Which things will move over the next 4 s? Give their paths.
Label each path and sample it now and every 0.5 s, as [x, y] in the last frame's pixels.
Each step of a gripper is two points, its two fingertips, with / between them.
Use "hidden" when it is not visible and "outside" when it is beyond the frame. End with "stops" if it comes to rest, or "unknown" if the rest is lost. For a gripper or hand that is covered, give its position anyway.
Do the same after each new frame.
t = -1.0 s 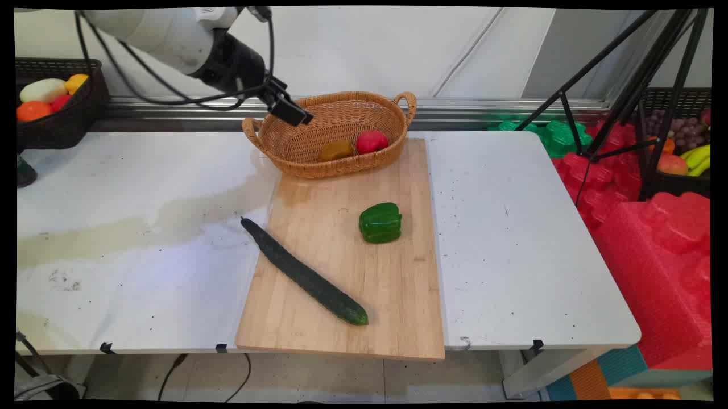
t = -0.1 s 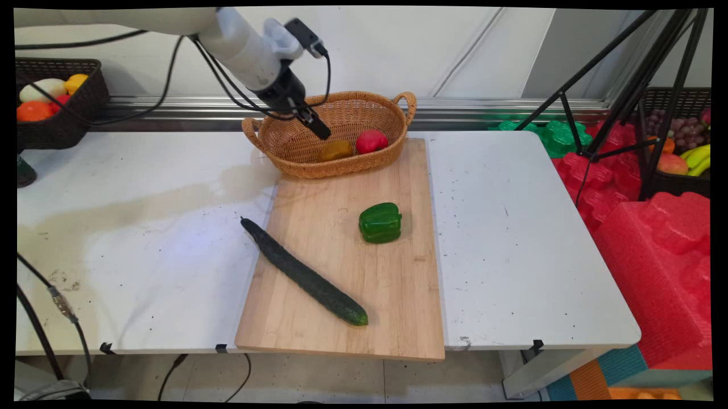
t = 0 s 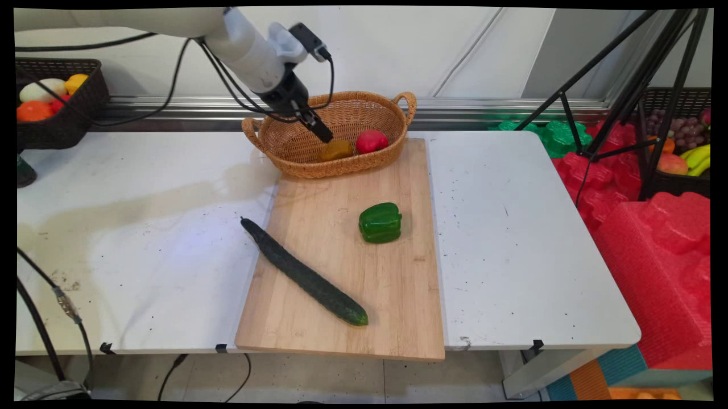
brown potato: [336, 151] [336, 151] [336, 151] [334, 124] [333, 98] [329, 121] [325, 144] [326, 169] [332, 196]
robot gripper: [330, 141]/[322, 134] [345, 154]/[332, 141] [349, 156]/[336, 144] [348, 128]/[334, 118] [346, 101]/[333, 91] [342, 125]/[329, 114] [338, 149]/[324, 137] [339, 175]/[325, 163] [344, 202]/[331, 189]

